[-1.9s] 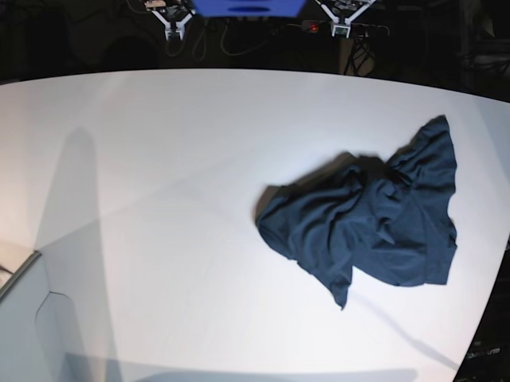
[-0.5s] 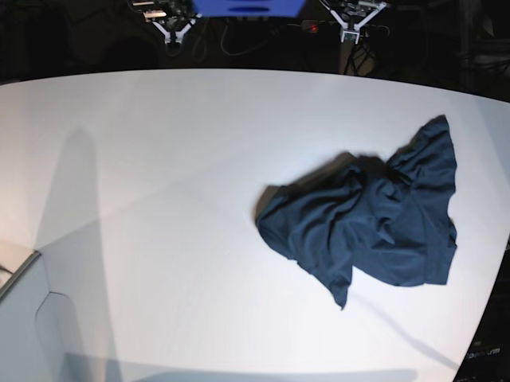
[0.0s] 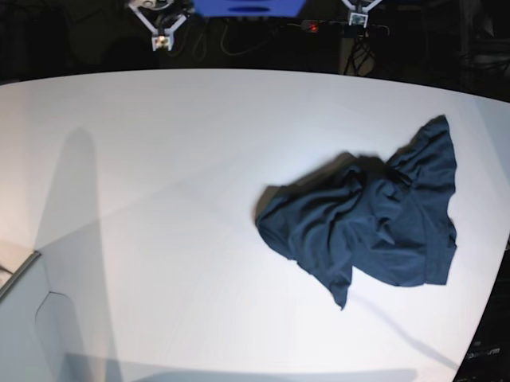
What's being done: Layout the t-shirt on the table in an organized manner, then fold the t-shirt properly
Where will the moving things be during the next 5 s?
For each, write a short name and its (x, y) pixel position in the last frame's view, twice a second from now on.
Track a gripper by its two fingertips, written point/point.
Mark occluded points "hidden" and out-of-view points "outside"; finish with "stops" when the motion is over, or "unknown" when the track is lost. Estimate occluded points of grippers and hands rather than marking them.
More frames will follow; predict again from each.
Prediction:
dark blue t-shirt: (376, 218) (376, 218) (376, 218) (376, 218) (376, 218) (369, 217) (318, 210) (299, 207) stops
robot's left gripper: outside (374, 41)/(374, 41) (441, 104)/(441, 104) (455, 120)/(449, 122) (468, 123)/(450, 134) (479, 95)/(464, 107) (471, 108)/(459, 122) (410, 135)/(391, 144) (386, 142)/(374, 149) (382, 140)/(380, 141) (382, 140)/(381, 140)
robot's right gripper: (177, 16)/(176, 16) (157, 68)/(156, 68) (194, 145)/(193, 145) (263, 203)/(240, 211) (277, 201)/(252, 210) (252, 213)/(251, 213) (157, 201)/(156, 201) (147, 189)/(134, 188) (195, 215)/(165, 218) (250, 204)/(223, 214) (254, 198)/(249, 201)

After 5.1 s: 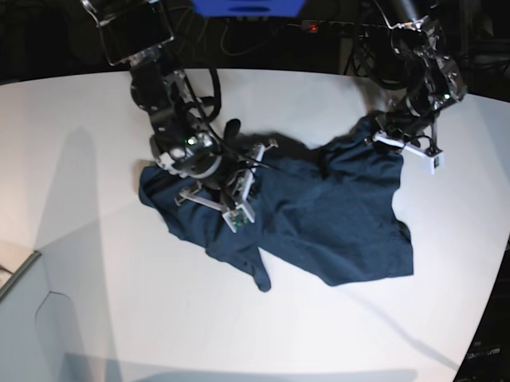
dark blue t-shirt: (298, 206) (293, 204) (287, 192) (292, 181) (292, 179) (292, 178) (292, 178) (289, 180) (279, 204) (270, 216) (270, 219)
robot's left gripper: (382, 140)/(381, 140) (385, 140)/(384, 141) (412, 139)/(410, 140) (444, 162)/(442, 163) (436, 148)/(434, 149) (434, 146)/(432, 147) (433, 146)/(432, 147) (433, 147)/(432, 148) (434, 151)/(433, 152) (435, 161)/(434, 162) (436, 160)/(435, 161)
robot's right gripper: (251, 193)/(250, 194) (163, 232)/(161, 233) (125, 150)/(123, 151) (177, 114)/(172, 115) (168, 182)/(141, 188) (224, 220)/(197, 233) (224, 211)/(198, 222) (213, 232)/(210, 233) (177, 336)/(174, 337) (174, 330)/(151, 333) (181, 278)/(152, 284)

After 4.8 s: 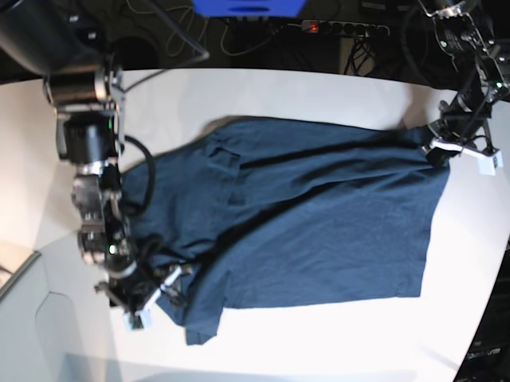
robot's left gripper: (435, 160)/(433, 161) (436, 155)/(435, 156) (435, 154)/(434, 155) (436, 155)/(434, 156) (435, 155)/(434, 156) (434, 155)/(433, 156) (434, 155)/(433, 156) (430, 154)/(429, 155) (430, 154)/(429, 155) (430, 154)/(429, 155) (432, 144)/(431, 145)
robot's right gripper: (178, 308)/(150, 313) (144, 262)/(144, 262) (184, 218)/(157, 223) (171, 222)/(169, 223) (166, 247)/(146, 251) (227, 216)/(204, 226) (216, 217)/(193, 223) (215, 212)/(192, 218) (212, 207)/(202, 210) (198, 228)/(197, 228) (115, 182)/(114, 182)

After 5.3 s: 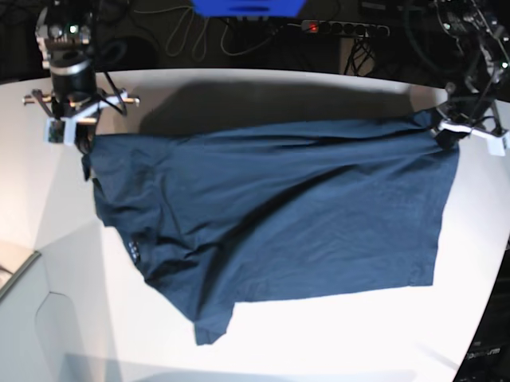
dark blue t-shirt: (269, 209) (290, 196) (291, 195) (288, 192) (279, 180) (274, 177) (273, 176) (274, 176) (275, 177) (273, 198) (268, 239)
robot's left gripper: (444, 141)/(443, 142) (481, 144)/(479, 145) (478, 136)/(477, 137) (469, 128)/(468, 129) (462, 146)/(460, 147) (457, 147)/(455, 148) (458, 146)/(456, 147) (458, 141)/(456, 142) (458, 138)/(457, 139) (464, 143)/(462, 144) (500, 239)/(499, 240)
robot's right gripper: (88, 151)/(86, 151) (111, 124)/(110, 124) (111, 149)/(109, 149) (125, 127)/(124, 127) (140, 73)/(133, 73) (144, 77)/(113, 77) (133, 90)/(104, 87) (138, 94)/(110, 91) (149, 95)/(144, 95) (130, 143)/(127, 143) (96, 240)/(93, 240)

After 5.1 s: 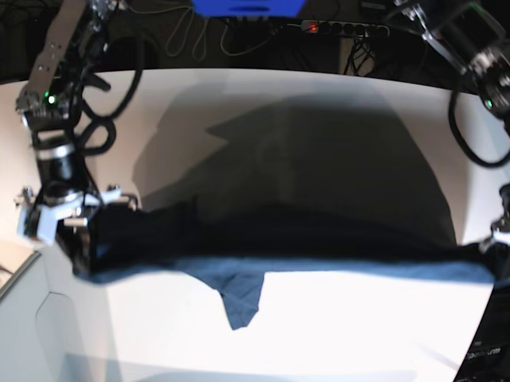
dark blue t-shirt: (267, 247) (291, 334) (286, 344) (288, 336) (300, 309) (304, 294) (296, 276) stops
robot's left gripper: (502, 267)/(501, 268) (508, 379)/(508, 380) outside outside outside/(508, 346) (483, 333)/(479, 338) (483, 296)/(465, 321) (483, 207)/(467, 231) (472, 212)/(453, 234) (457, 215)/(437, 235) (436, 222)/(435, 223)
robot's right gripper: (90, 263)/(87, 263) outside outside outside outside outside outside (190, 303)/(165, 299) (206, 261)/(182, 258) (205, 232)/(181, 228) (197, 217)/(175, 214)

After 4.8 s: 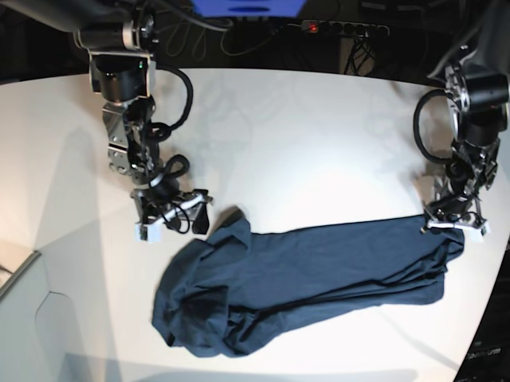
dark blue t-shirt: (296, 276) (296, 275) (317, 256) (333, 240) (334, 238) (306, 215) (267, 189) (266, 177) stops
robot's left gripper: (442, 222)/(434, 229) (433, 215)/(432, 216) (465, 171)/(464, 171) (463, 156)/(462, 156) (463, 151)/(462, 152) (459, 155)/(459, 156) (437, 170)/(437, 170) (427, 129)/(426, 129) (453, 128)/(446, 133) (463, 113)/(443, 123) (469, 105)/(448, 119)
robot's right gripper: (201, 221)/(179, 218) (197, 217)/(174, 214) (202, 224)/(179, 221) (248, 218)/(224, 219) (238, 212)/(237, 212) (187, 183)/(187, 183) (149, 125)/(148, 126) (153, 119)/(137, 120) (152, 121)/(135, 123) (151, 122)/(132, 124) (151, 135)/(126, 137)

